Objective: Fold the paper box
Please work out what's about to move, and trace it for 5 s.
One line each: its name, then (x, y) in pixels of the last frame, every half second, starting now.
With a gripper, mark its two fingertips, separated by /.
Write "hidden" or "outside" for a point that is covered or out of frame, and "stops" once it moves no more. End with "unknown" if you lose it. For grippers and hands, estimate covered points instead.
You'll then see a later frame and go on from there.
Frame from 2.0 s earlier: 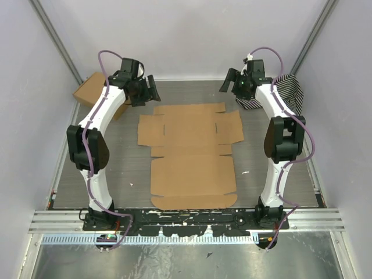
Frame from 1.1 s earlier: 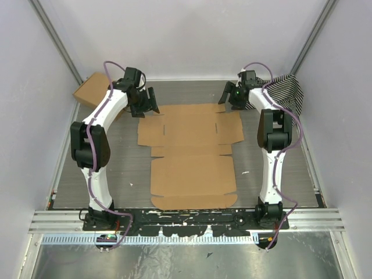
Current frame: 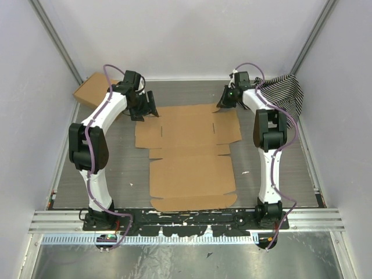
brown cardboard box blank: (189, 156) (190, 161) (193, 158) (193, 160) (192, 160) (192, 160) (192, 160) (193, 162) (195, 166) (194, 169) (193, 169)
robot's left gripper: (144, 120)/(157, 116) (145, 118)/(158, 113) (147, 113)/(160, 108) (150, 113)/(161, 109) (150, 106)/(157, 100) (148, 110)/(156, 104) (153, 109)/(160, 104) (158, 104)/(161, 102) (166, 114)/(168, 114) (166, 117)/(168, 117) (170, 119)/(174, 118)
robot's right gripper: (217, 107)/(218, 107) (219, 106)/(219, 106) (223, 101)/(223, 101) (223, 103)/(223, 103) (221, 103)/(221, 103) (221, 103)/(221, 103) (221, 103)/(221, 103) (223, 103)/(223, 103) (223, 110)/(223, 110) (219, 115)/(219, 115) (207, 115)/(214, 116)

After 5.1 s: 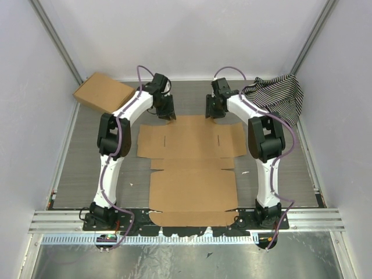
robot's left gripper: (170, 119)/(175, 118) (171, 121)/(177, 120) (167, 117)/(176, 116) (148, 135)/(160, 132) (146, 159)/(157, 154) (148, 163)/(158, 158) (151, 164)/(161, 161) (155, 163)/(165, 159) (166, 160)/(176, 157) (171, 163)/(181, 161) (170, 154)/(180, 153)
robot's right gripper: (207, 117)/(214, 117) (205, 118)/(213, 118) (205, 116)/(218, 117) (222, 130)/(239, 134) (221, 156)/(238, 161) (220, 158)/(234, 162) (219, 159)/(233, 163) (215, 157)/(229, 160) (207, 158)/(221, 160) (201, 161)/(215, 162) (200, 154)/(215, 155)

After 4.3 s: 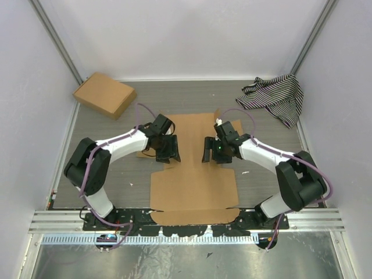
brown cardboard box blank: (192, 169) (192, 168) (191, 168) (191, 167) (190, 167) (188, 145) (199, 154) (197, 152) (196, 151) (196, 151) (200, 157)
robot's left gripper: (170, 162)/(180, 160) (172, 162)/(181, 160) (163, 116)/(174, 114) (154, 116)/(162, 115) (158, 116)/(158, 116) (155, 98)/(155, 98) (165, 111)/(165, 111) (165, 108)/(165, 108) (165, 108)/(165, 108) (165, 108)/(165, 108) (160, 108)/(166, 111)
robot's right gripper: (203, 161)/(217, 162) (199, 159)/(213, 160) (204, 135)/(220, 136) (218, 131)/(234, 133) (221, 132)/(236, 134) (219, 116)/(235, 117) (222, 104)/(238, 105) (228, 107)/(242, 108) (232, 107)/(246, 107) (236, 108)/(239, 108) (233, 113)/(233, 113)

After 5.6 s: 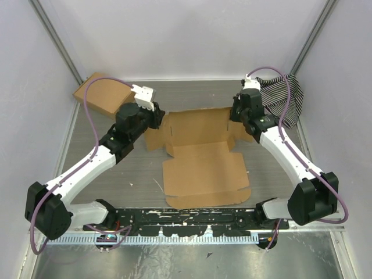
brown cardboard box blank: (202, 156) (202, 159) (202, 160) (202, 161) (201, 162) (194, 164) (186, 153) (188, 161) (186, 163) (183, 165) (177, 168)
robot's left gripper: (161, 110)/(165, 111) (165, 122)/(169, 123) (162, 116)/(169, 117) (162, 113)/(170, 115) (168, 119)/(168, 119) (161, 121)/(161, 121) (158, 111)/(158, 111) (157, 119)/(157, 119) (157, 119)/(157, 119) stops
robot's right gripper: (232, 111)/(232, 111) (232, 113)/(232, 113) (233, 115)/(233, 115) (233, 116)/(233, 116) (232, 116)/(232, 116) (222, 114)/(232, 114) (250, 110)/(259, 112) (241, 137)/(247, 139) (252, 124)/(258, 126) (234, 135)/(240, 136) (217, 138)/(223, 137)

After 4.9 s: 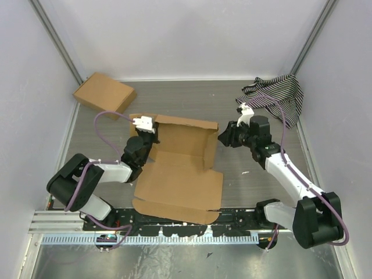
brown cardboard box blank: (177, 167) (175, 169) (173, 170) (174, 176) (173, 177) (173, 177) (174, 176) (175, 175) (180, 170) stops
robot's left gripper: (157, 122)/(157, 122) (156, 122)/(156, 122) (155, 123)/(155, 123) (153, 129)/(153, 129) (155, 130)/(155, 130) (158, 129)/(158, 129) (159, 129)/(159, 129) (159, 128)/(159, 128) (161, 127)/(161, 127) (164, 127)/(164, 127) (166, 128)/(166, 128)
robot's right gripper: (218, 137)/(224, 136) (214, 143)/(222, 141) (213, 148)/(221, 146) (214, 154)/(224, 152) (211, 160)/(223, 157) (206, 159)/(218, 155) (204, 156)/(217, 154) (209, 155)/(219, 154) (208, 153)/(224, 153) (211, 155)/(228, 155) (214, 159)/(224, 159)

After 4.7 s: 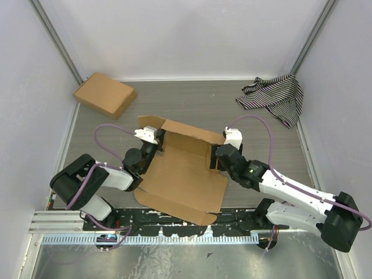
brown cardboard box blank: (182, 170) (184, 172) (189, 170) (196, 162) (197, 160) (196, 163) (197, 164) (199, 166) (199, 167) (197, 167) (194, 164)
robot's left gripper: (164, 127)/(164, 127) (166, 129)/(166, 129) (162, 130)/(165, 131) (129, 115)/(146, 114) (128, 130)/(138, 128) (119, 126)/(130, 123) (132, 131)/(142, 129) (149, 134)/(156, 135) (157, 139)/(164, 141) (165, 137)/(173, 140) (165, 134)/(169, 134)
robot's right gripper: (212, 158)/(227, 158) (220, 159)/(224, 159) (225, 156)/(226, 156) (231, 146)/(232, 146) (229, 142)/(230, 142) (230, 142)/(230, 142) (229, 143)/(230, 143) (228, 142)/(229, 142) stops

